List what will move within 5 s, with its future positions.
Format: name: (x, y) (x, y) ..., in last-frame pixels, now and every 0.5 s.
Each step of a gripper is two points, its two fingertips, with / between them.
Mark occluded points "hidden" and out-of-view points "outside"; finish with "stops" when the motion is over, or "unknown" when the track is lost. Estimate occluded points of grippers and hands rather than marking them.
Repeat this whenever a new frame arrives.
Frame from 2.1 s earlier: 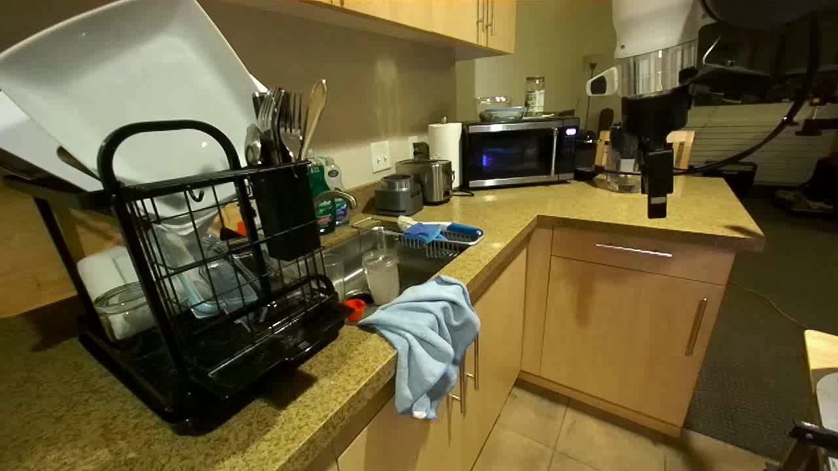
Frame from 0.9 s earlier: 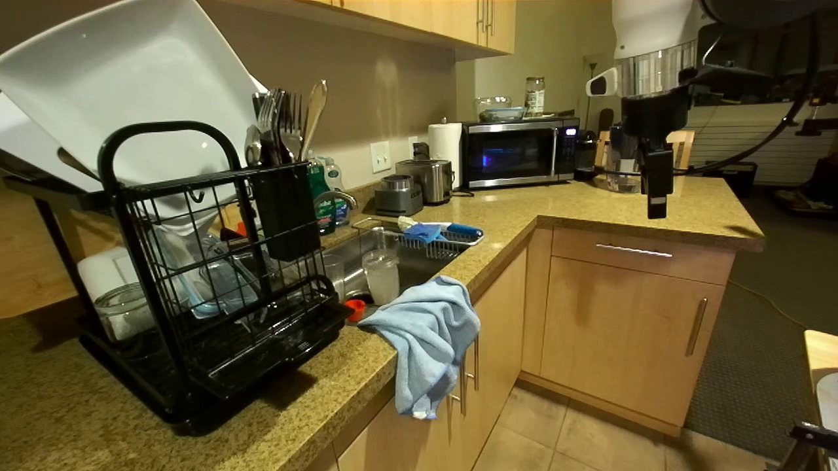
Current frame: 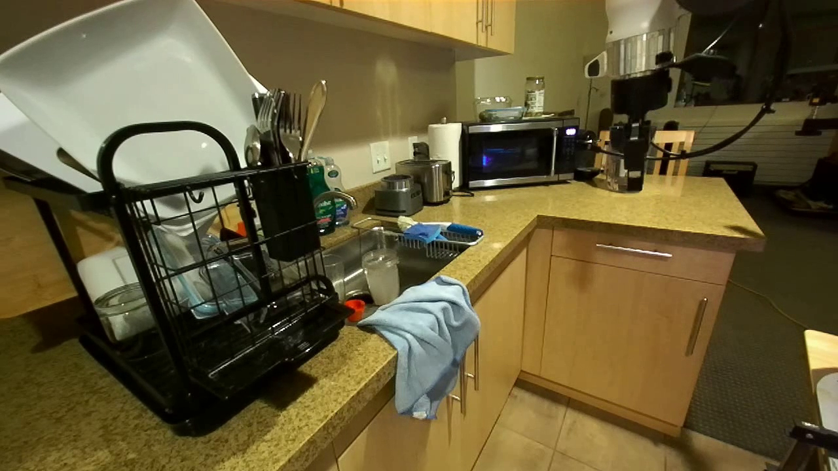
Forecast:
gripper: (637, 183)/(635, 189) (622, 188)/(622, 188) (610, 191)/(606, 195) (608, 176)/(599, 187) (614, 163)/(612, 180) (618, 182)/(616, 194) (619, 201)/(618, 203) (610, 195)/(606, 200) (599, 164)/(591, 176) (598, 157)/(590, 171) (598, 157)/(590, 172)

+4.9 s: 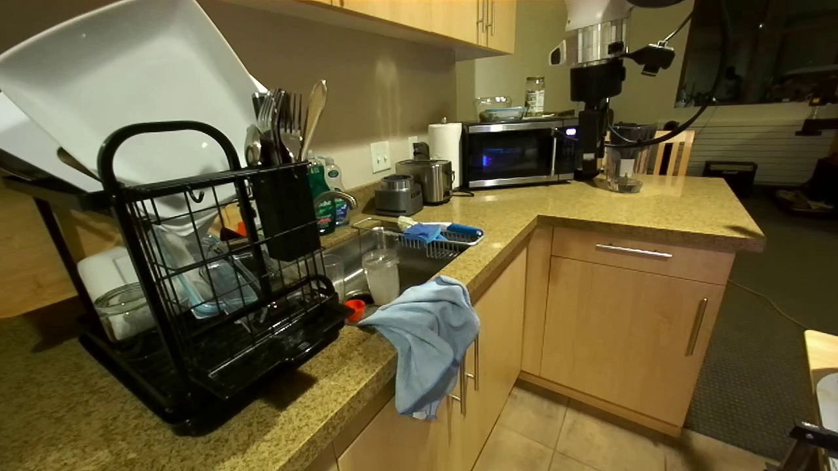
gripper: (598, 157)/(590, 172) (597, 157)/(589, 172) (606, 159)/(584, 176) (609, 170)/(582, 186) (613, 177)/(587, 194) (615, 178)/(589, 195) (615, 178)/(589, 195) (616, 179)/(590, 197) stops

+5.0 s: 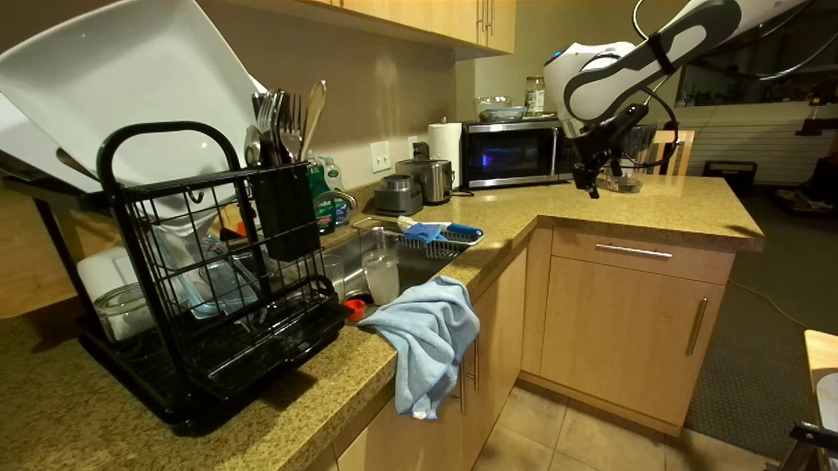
gripper: (618, 175)/(597, 196) (618, 178)/(597, 199) (615, 200)/(594, 221) (617, 213)/(592, 231) (622, 220)/(596, 238) (629, 225)/(603, 243) (624, 230)/(599, 247) (618, 233)/(595, 250) (610, 232)/(588, 248) (604, 230)/(581, 245) (604, 229)/(581, 244)

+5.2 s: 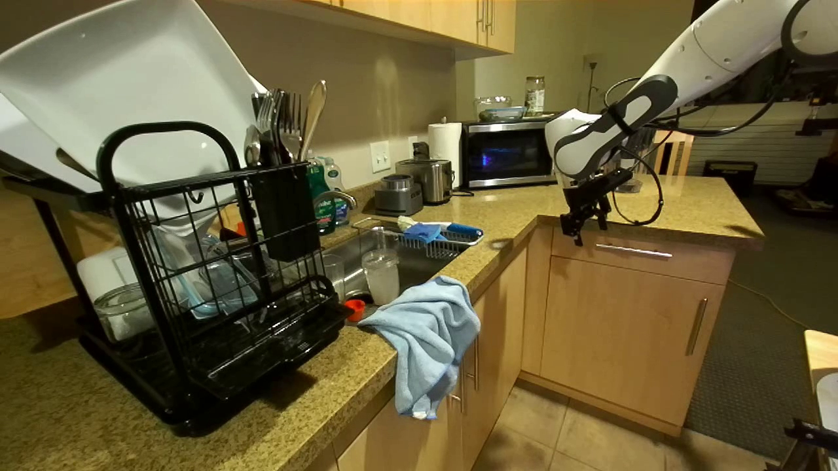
gripper: (604, 229)/(581, 244) (604, 229)/(581, 244) (605, 234)/(582, 249) (612, 240)/(589, 256) (621, 241)/(598, 256) (628, 240)/(606, 255) (634, 236)/(612, 253) (632, 232)/(613, 250) (629, 229)/(613, 248) (632, 234)/(617, 254) (632, 237)/(619, 258)

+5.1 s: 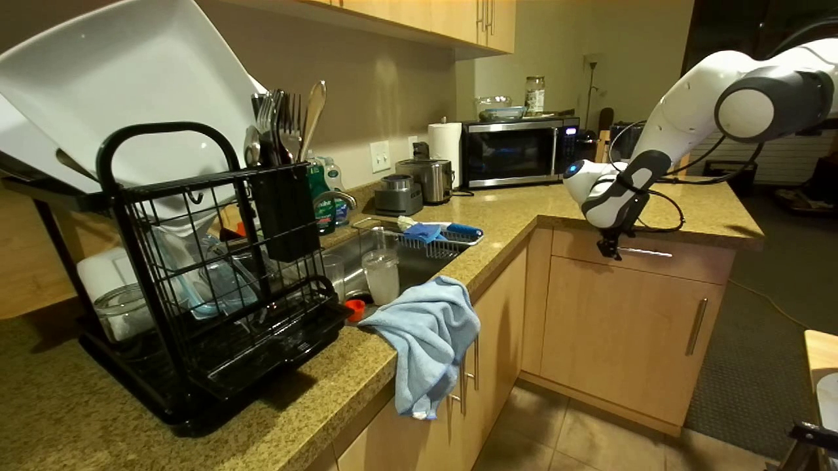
gripper: (632, 237)/(619, 258) (632, 238)/(620, 259) (632, 239)/(620, 260) (629, 238)/(619, 260) (629, 240)/(620, 264) (622, 238)/(614, 262) (614, 237)/(608, 262) (612, 242)/(605, 267) (623, 239)/(615, 265) (629, 238)/(621, 263) (629, 237)/(623, 263)

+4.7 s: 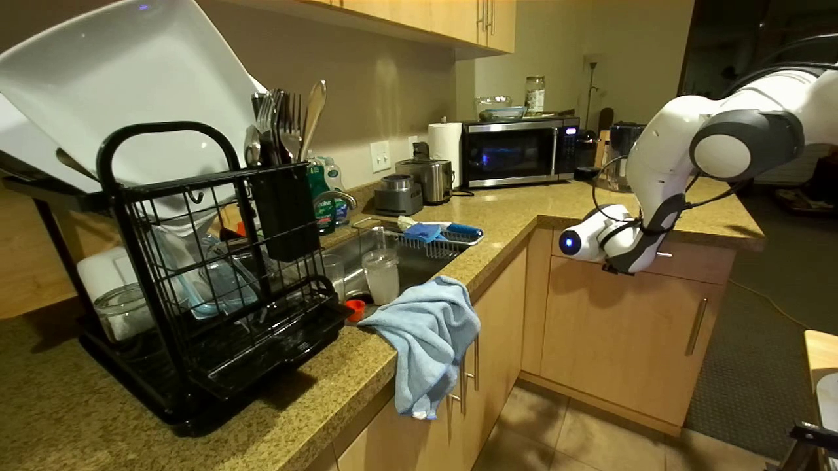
gripper: (629, 238)/(622, 263) (629, 237)/(623, 263) (625, 237)/(619, 262) (612, 231)/(607, 256) (614, 229)/(609, 253) (621, 231)/(617, 255) (623, 235)/(620, 260) (624, 236)/(621, 261) (619, 237)/(618, 261) (614, 241)/(613, 265) (615, 244)/(614, 268)

